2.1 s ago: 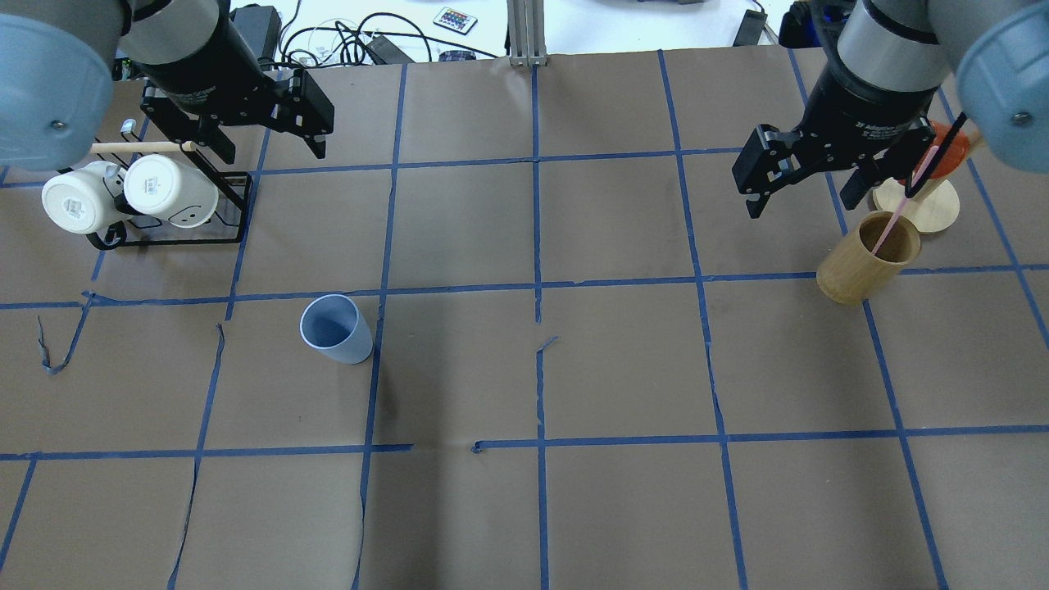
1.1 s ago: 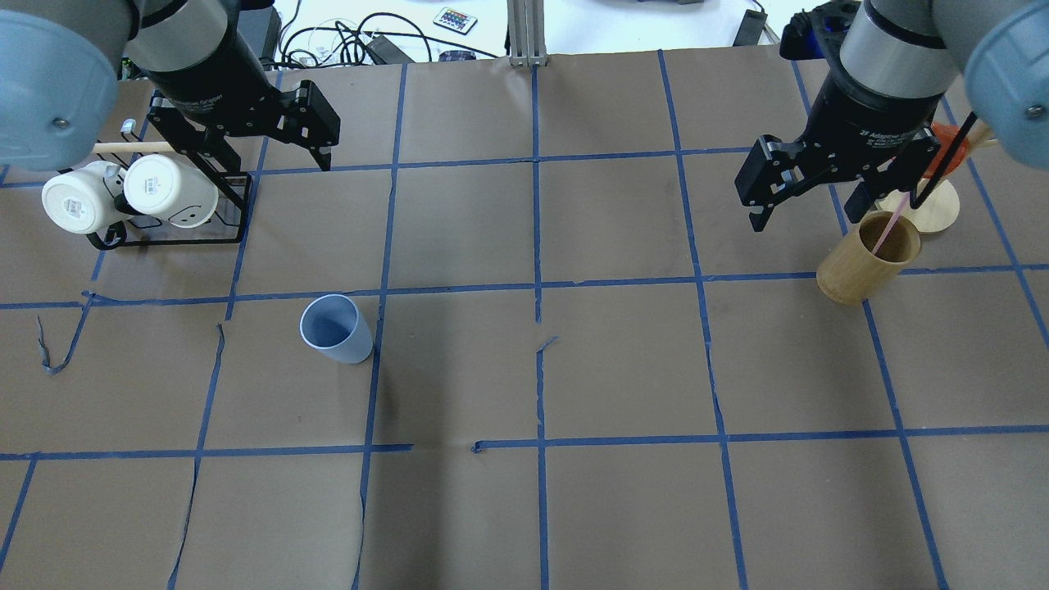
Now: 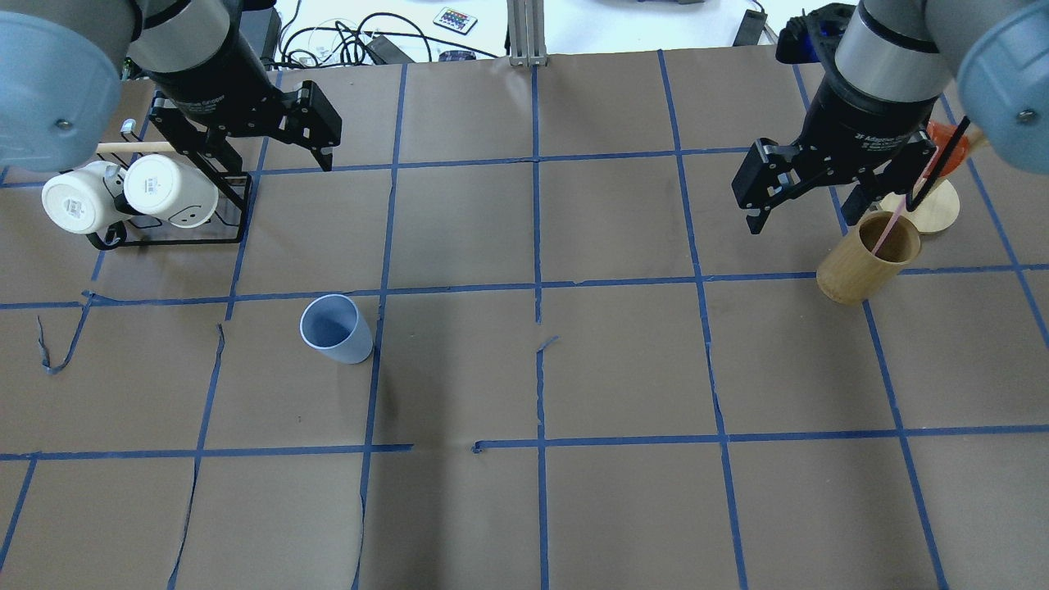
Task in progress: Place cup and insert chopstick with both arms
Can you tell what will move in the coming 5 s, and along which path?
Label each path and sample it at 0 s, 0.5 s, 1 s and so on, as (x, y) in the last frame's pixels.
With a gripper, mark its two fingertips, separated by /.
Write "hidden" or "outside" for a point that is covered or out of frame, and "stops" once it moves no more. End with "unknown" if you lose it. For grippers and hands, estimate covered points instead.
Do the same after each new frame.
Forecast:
light blue cup: (336, 328) (336, 328) (336, 328) (336, 328) (336, 328) (339, 325) (370, 298) (432, 255) (500, 231) (528, 233) (529, 246)
pink chopstick: (885, 233) (885, 233) (885, 233) (885, 233) (885, 233) (885, 233) (885, 233) (885, 233) (886, 230) (889, 219) (903, 200)
robot's left gripper: (243, 170)/(326, 164) (244, 171)/(326, 165) (232, 197)/(311, 189) (248, 284)/(313, 275) (260, 324)/(323, 316) (307, 330)/(337, 325) (333, 307)/(336, 306) (409, 258)/(412, 257) (478, 231)/(481, 230) (505, 239)/(508, 238) (505, 253)/(508, 252)
robot's right gripper: (755, 225)/(842, 218) (755, 206)/(842, 204) (816, 165)/(899, 184) (853, 164)/(929, 189) (880, 179)/(949, 203) (886, 171)/(944, 191) (893, 174)/(930, 186) (895, 174)/(927, 185) (910, 168)/(922, 172) (923, 153)/(930, 156) (935, 135)/(943, 137)

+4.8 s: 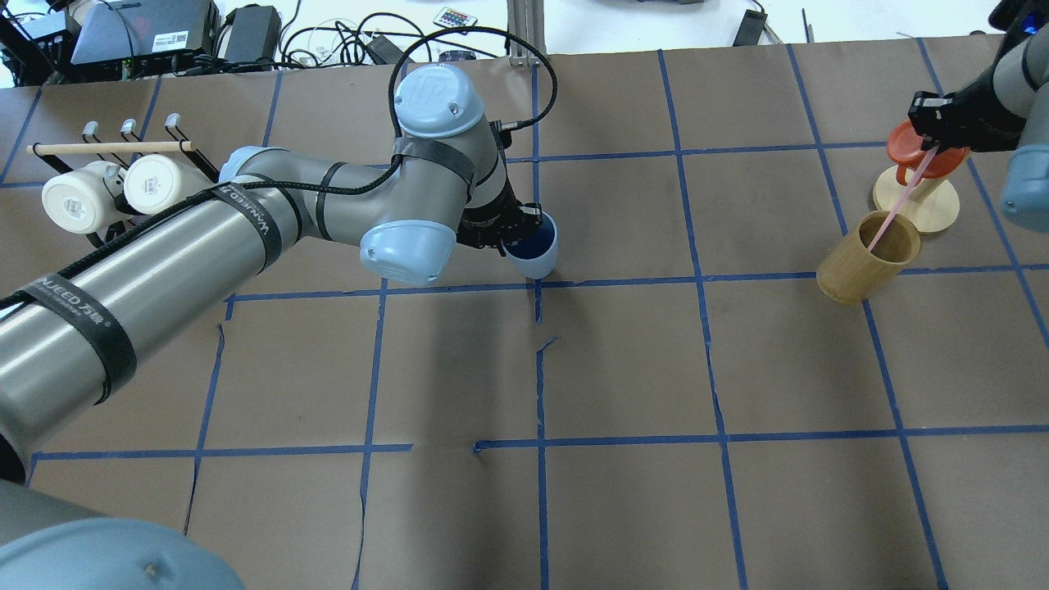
pink chopstick: (895, 210) (916, 181) (937, 131) (793, 127) (678, 125) (625, 126) (575, 126) hidden hidden hidden (544, 207)
robot's left gripper: (505, 250)/(508, 249) (502, 256)/(512, 254) (460, 217)/(509, 208) (336, 175)/(407, 170) (261, 183)/(340, 174) (253, 182)/(332, 174) (251, 183)/(331, 176) (245, 190)/(326, 184) stops
robot's right gripper: (930, 142)/(937, 145) (956, 106)/(964, 109) (975, 46)/(983, 48) (826, 28)/(834, 31) (684, 58)/(691, 60) (613, 51)/(621, 52) (586, 68)/(593, 70) (560, 89)/(567, 92) (559, 102)/(565, 105) (557, 106)/(583, 118) (549, 81)/(618, 102)

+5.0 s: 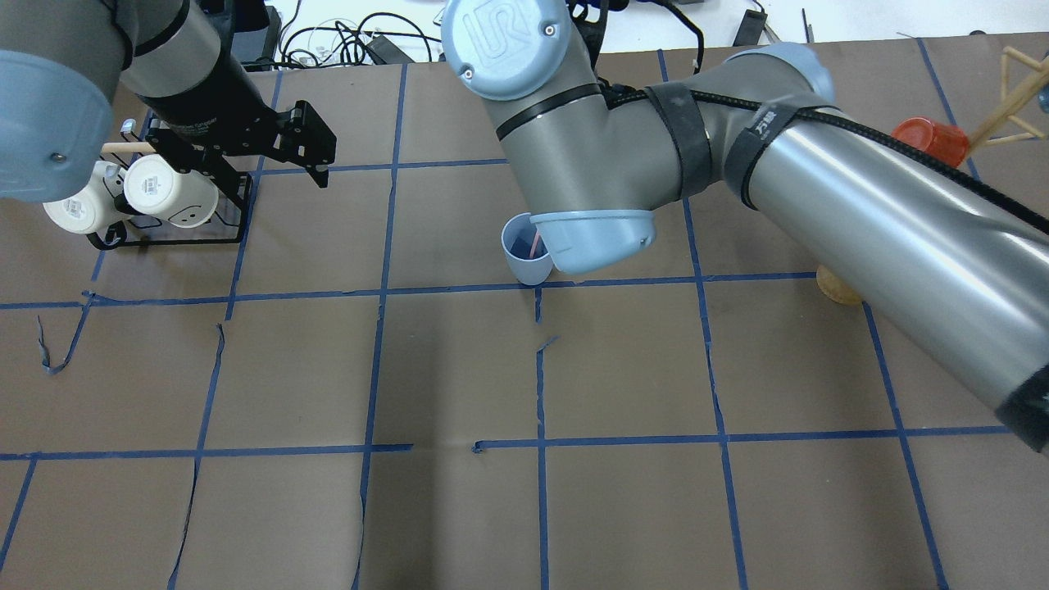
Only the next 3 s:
robot's right gripper: (548, 84)/(613, 105) (616, 88)/(690, 100) (683, 137)/(759, 145) (685, 190)/(761, 187) (759, 209)/(839, 197) (779, 211)/(862, 199) (753, 227)/(837, 215)

